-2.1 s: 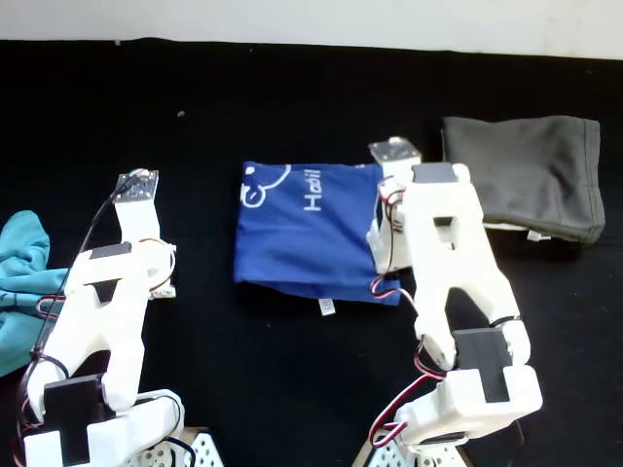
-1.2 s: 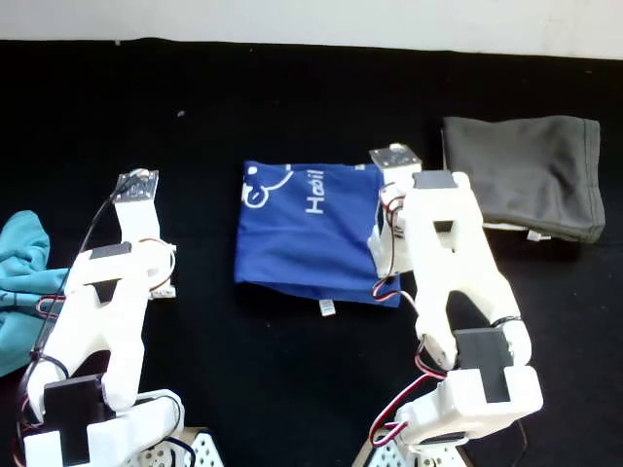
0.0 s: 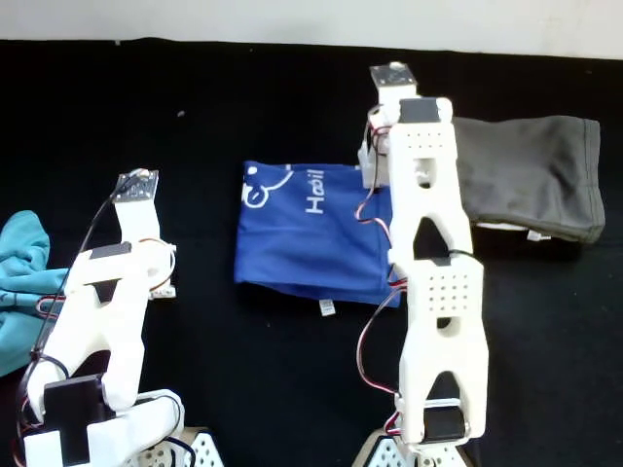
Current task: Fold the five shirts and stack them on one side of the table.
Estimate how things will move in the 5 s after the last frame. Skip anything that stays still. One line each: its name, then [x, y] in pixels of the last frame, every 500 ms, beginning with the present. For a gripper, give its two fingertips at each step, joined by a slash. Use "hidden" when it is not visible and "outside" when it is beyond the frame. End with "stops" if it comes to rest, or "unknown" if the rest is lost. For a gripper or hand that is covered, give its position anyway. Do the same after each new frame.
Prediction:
blue shirt with white print: [319, 232] [321, 223] [324, 214] [324, 214] [323, 215] [323, 217] [325, 219] [379, 197] [443, 199] [473, 173] [503, 150]
right gripper: [380, 175]/[409, 171] [381, 161]/[400, 158] [381, 148]/[390, 146] [370, 162]/[385, 159] [356, 184]/[381, 179] [346, 202]/[376, 197] [352, 204]/[365, 202] [403, 177]/[410, 176] [475, 188]/[482, 189] [501, 157]/[508, 158] [530, 133]/[537, 133]

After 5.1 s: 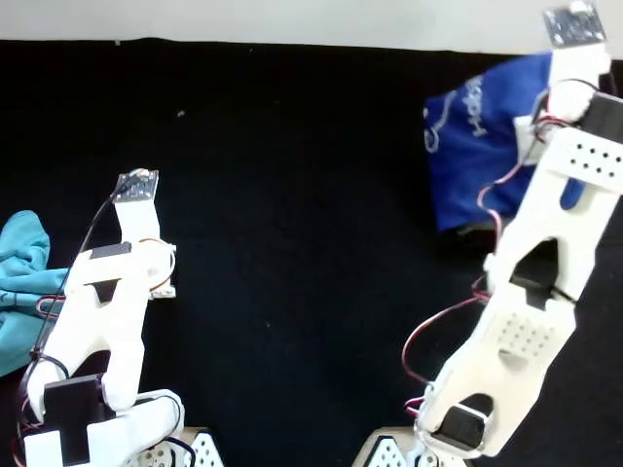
blue shirt with white print: [509, 146] [531, 163] [529, 168] stops
left gripper: [161, 283]/[165, 283] [161, 283]/[165, 283] [161, 283]/[165, 283] [161, 283]/[165, 283] [161, 283]/[165, 283] [161, 283]/[165, 283] [161, 283]/[165, 283] [135, 280]/[147, 278] [34, 266]/[73, 259] outside outside
right gripper: [536, 129]/[543, 129] [567, 156]/[573, 155] [567, 150]/[593, 146] [574, 101]/[607, 106] [520, 163]/[544, 166] [466, 224]/[481, 226] [425, 290]/[432, 290] [423, 315]/[429, 315] stops

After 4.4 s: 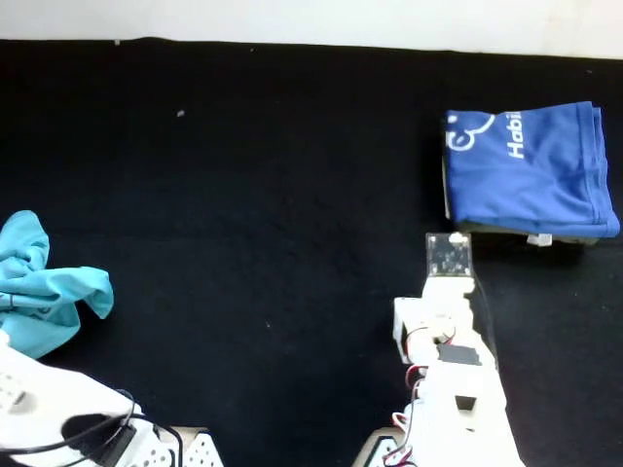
red shirt: hidden hidden [9, 180] [66, 141] [193, 226] [240, 262] [239, 264] [240, 264] [230, 266] [203, 271] [177, 276]
left gripper: outside outside outside [27, 118]/[33, 117] [113, 193]/[119, 194] [132, 243]/[139, 245] [121, 265]/[146, 274] [141, 280]/[177, 289] [142, 289]/[173, 295] [95, 291]/[116, 295] [48, 293]/[59, 296]
right gripper: [422, 315]/[427, 315] [422, 315]/[427, 315] [422, 315]/[427, 315] [422, 315]/[427, 315] [422, 315]/[427, 315] [422, 315]/[427, 315] [422, 315]/[427, 315] [422, 315]/[427, 315] [410, 299]/[420, 297] [382, 258]/[401, 253] [353, 218]/[381, 209]

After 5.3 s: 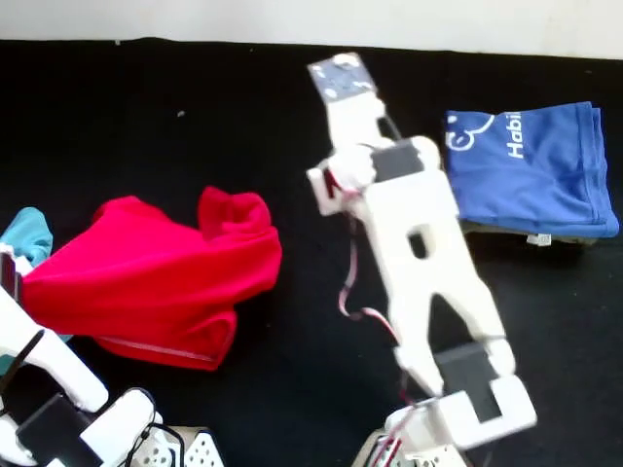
red shirt: [161, 279] [164, 280] [172, 274] [219, 222] [256, 202] [275, 280] [304, 315] [301, 320] [300, 320] [295, 297] [290, 240]
left gripper: [19, 294]/[25, 296] [32, 307]/[38, 309] [47, 307]/[53, 309] [67, 247]/[73, 249] [87, 185]/[92, 187] [115, 249]/[121, 252] [127, 315]/[133, 318] [104, 324]/[110, 327] [94, 330]/[100, 333] [92, 309]/[98, 312] [99, 237]/[105, 240]
right gripper: [336, 194]/[370, 182] [250, 220]/[278, 207] [254, 220]/[261, 217] [340, 148]/[347, 147] [407, 157]/[413, 157] [416, 255]/[429, 251] [428, 293]/[453, 283] [324, 266]/[356, 250] [241, 271]/[269, 252] [267, 232]/[282, 222] [332, 150]/[339, 147]

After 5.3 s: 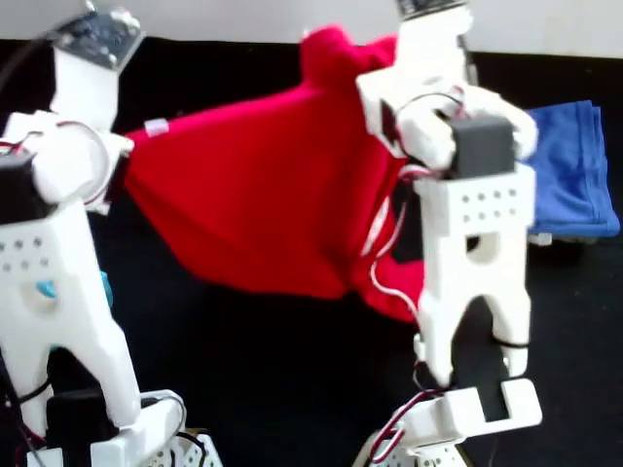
red shirt: [290, 181] [292, 141] [295, 229] [290, 295] [285, 304] [285, 307] [283, 311] [278, 312] [271, 314] [274, 329] [274, 329]
left gripper: [112, 154]/[118, 157] [79, 89]/[85, 91] [110, 209]/[116, 212] [128, 291]/[134, 294] [124, 295]/[129, 298] [121, 295]/[127, 298] [118, 297]/[124, 300] [112, 299]/[118, 302] [91, 310]/[96, 313] stops
right gripper: [386, 76]/[392, 73] [426, 19]/[433, 18] [389, 153]/[395, 151] [365, 269]/[372, 266] [368, 279]/[390, 270] [360, 298]/[390, 284] [344, 335]/[364, 321] [342, 332]/[351, 325] [344, 342]/[353, 334] [350, 361]/[374, 341] [343, 407]/[359, 383]

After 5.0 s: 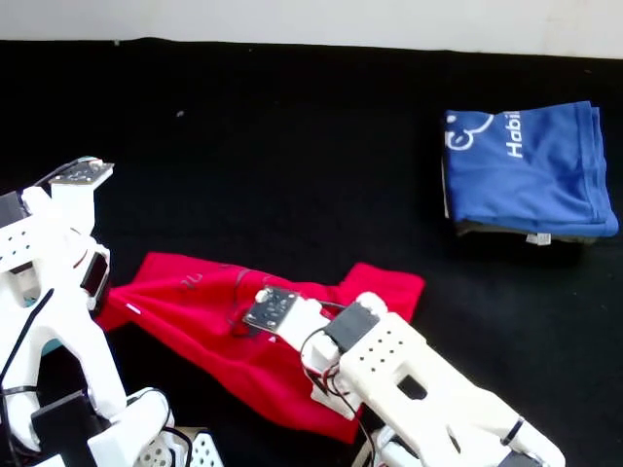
red shirt: [274, 329] [274, 330] [274, 327] [291, 305] [310, 244] [336, 185] [359, 164] [379, 173] [381, 170] [332, 206] [303, 227]
left gripper: [90, 311]/[95, 314] [90, 311]/[95, 314] [92, 308]/[98, 311] [97, 297]/[103, 300] [114, 213]/[120, 216] [102, 126]/[108, 129] [79, 89]/[85, 92] [97, 113]/[103, 116] [84, 147]/[90, 150] [101, 126]/[107, 128] [111, 113]/[117, 116]
right gripper: [343, 407]/[359, 383] [349, 407]/[354, 401] [355, 382]/[360, 377] [401, 270]/[408, 266] [480, 144]/[488, 142] [564, 66]/[573, 65] [614, 38]/[621, 38] [616, 35]/[621, 35] [603, 75]/[608, 75] [531, 63]/[538, 62] [489, 55]/[496, 54]

